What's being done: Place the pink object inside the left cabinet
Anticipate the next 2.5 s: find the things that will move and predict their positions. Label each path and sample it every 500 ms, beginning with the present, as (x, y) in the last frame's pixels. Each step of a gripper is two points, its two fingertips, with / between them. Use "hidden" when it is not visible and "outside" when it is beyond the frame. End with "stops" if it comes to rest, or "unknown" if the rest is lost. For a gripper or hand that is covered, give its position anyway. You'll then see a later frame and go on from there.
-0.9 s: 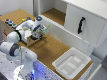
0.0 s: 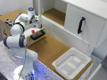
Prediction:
pinkish-red block: (33, 31) (33, 31) (33, 31) (33, 31) (33, 31) (35, 27)
gripper: (36, 25)/(30, 25) (36, 26)/(30, 26) (38, 29)/(32, 29) (37, 29)/(32, 29) (35, 29)/(33, 29) (36, 26)/(34, 25)

